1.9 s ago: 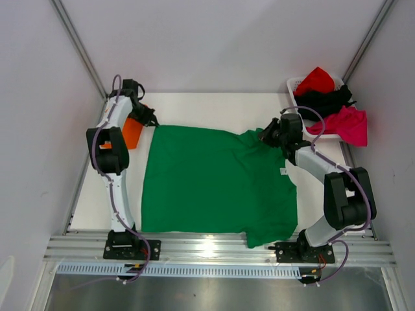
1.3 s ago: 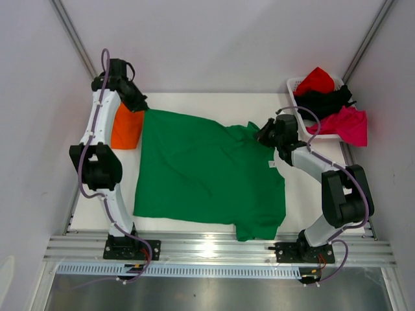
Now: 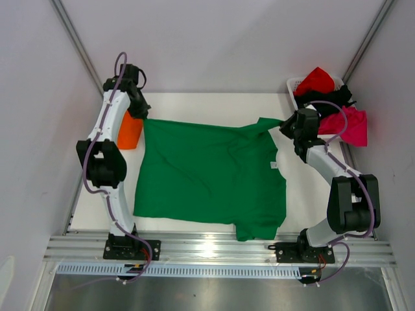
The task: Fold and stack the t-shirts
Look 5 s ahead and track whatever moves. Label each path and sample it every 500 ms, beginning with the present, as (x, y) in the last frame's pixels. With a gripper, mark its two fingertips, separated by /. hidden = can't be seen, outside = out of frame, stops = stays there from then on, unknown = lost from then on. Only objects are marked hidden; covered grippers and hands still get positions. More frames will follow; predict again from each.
green t-shirt: (210, 176) (211, 178) (212, 183) (212, 185) (212, 185) (213, 188) stops
robot's left gripper: (145, 118)/(145, 118) (137, 123)/(137, 123) (138, 135)/(138, 135) (133, 144)/(133, 144) (130, 147)/(130, 147) (133, 153)/(133, 153) (137, 164)/(137, 164) (141, 171)/(141, 171) (138, 173)/(142, 172) (139, 167)/(143, 165) (139, 165)/(145, 163)
robot's right gripper: (283, 124)/(283, 124) (277, 126)/(277, 126) (271, 137)/(271, 137) (287, 139)/(287, 139) (292, 142)/(292, 142) (290, 150)/(290, 150) (282, 162)/(282, 162) (277, 168)/(277, 168) (274, 169)/(274, 169) (275, 170)/(275, 170) (273, 176)/(278, 181)

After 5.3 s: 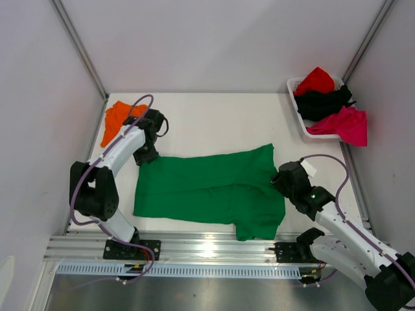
green t-shirt: (213, 190) (213, 190) (213, 190) (213, 190) (213, 190) (213, 190) (214, 189) (217, 185) (221, 181) stops
robot's left gripper: (140, 165)/(147, 163) (145, 166)/(152, 164) (147, 166)/(153, 163) (146, 166)/(153, 164) (144, 165)/(151, 163) (144, 165)/(151, 162) (144, 165)/(151, 162) (144, 165)/(151, 163) (145, 165)/(152, 163) (153, 166)/(159, 164) (154, 169)/(161, 166)
robot's right gripper: (273, 177)/(279, 182) (261, 160)/(268, 164) (250, 150)/(256, 153) (253, 154)/(258, 158) (259, 144)/(264, 149) (251, 148)/(256, 153) (250, 154)/(254, 159) (248, 146)/(252, 151) (254, 142)/(257, 147) (252, 136)/(257, 141) (255, 138)/(262, 141)

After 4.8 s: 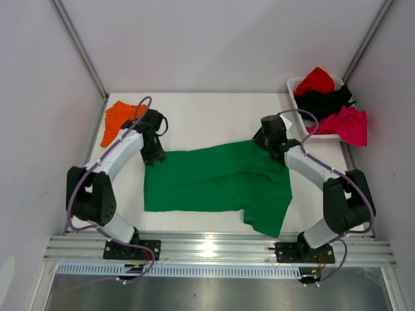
robot's left gripper: (154, 165)/(160, 162) (158, 169)/(164, 166) (159, 170)/(166, 166) stops
robot's right gripper: (255, 136)/(261, 140) (259, 157)/(265, 160) (271, 189)/(276, 195) (280, 210)/(284, 217) (275, 220)/(280, 227) (270, 231)/(276, 238) (271, 233)/(277, 241) (270, 233)/(277, 240) (269, 231)/(276, 237) (270, 228)/(270, 228) (265, 212)/(265, 212)

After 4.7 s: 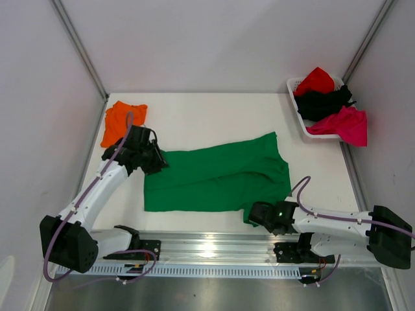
robot's left gripper: (162, 169)/(168, 166) (163, 173)/(170, 170) (159, 189)/(165, 184) (149, 205)/(153, 198) (147, 223)/(151, 217) (144, 220)/(148, 212) (140, 223)/(143, 216) (144, 217)/(147, 209) stops
robot's right gripper: (266, 221)/(266, 221) (262, 205)/(262, 205) (262, 200)/(262, 200) (263, 198)/(263, 198) (260, 197)/(260, 197) (261, 197)/(261, 197) (260, 195)/(260, 195) (261, 194)/(261, 194) (260, 196)/(260, 196) (257, 197)/(257, 197) (255, 197)/(255, 197)

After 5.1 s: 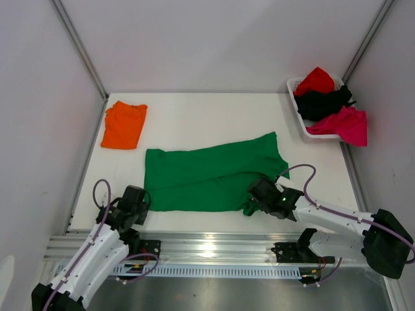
green t-shirt: (220, 176) (220, 176) (219, 176) (219, 173) (218, 170) (219, 166) (222, 162) (224, 159) (224, 156) stops
robot's left gripper: (145, 215)/(147, 207) (148, 208)/(150, 202) (149, 205)/(149, 205) (147, 201)/(147, 201) (142, 195)/(142, 195) (143, 188)/(143, 188) (149, 173)/(149, 173) (151, 163)/(151, 163) (149, 163)/(149, 163) (147, 163)/(147, 163) (149, 166)/(151, 163)
robot's right gripper: (255, 197)/(255, 197) (255, 198)/(255, 198) (256, 197)/(256, 197) (268, 179)/(268, 179) (280, 173)/(280, 173) (284, 168)/(284, 168) (290, 154)/(290, 154) (283, 134)/(283, 134) (274, 123)/(274, 123) (272, 123)/(272, 123) (270, 124)/(270, 124)

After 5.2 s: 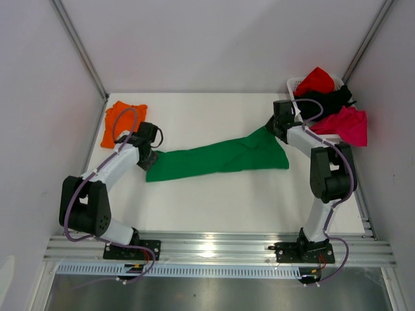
robot's right gripper: (270, 127)/(270, 127) (268, 125)/(271, 128) (265, 131)/(274, 136) (250, 129)/(260, 134) (243, 141)/(253, 147) (241, 150)/(251, 155) (238, 150)/(248, 155) (236, 142)/(245, 147) (236, 144)/(245, 149) (238, 146)/(247, 151) (242, 144)/(251, 148)

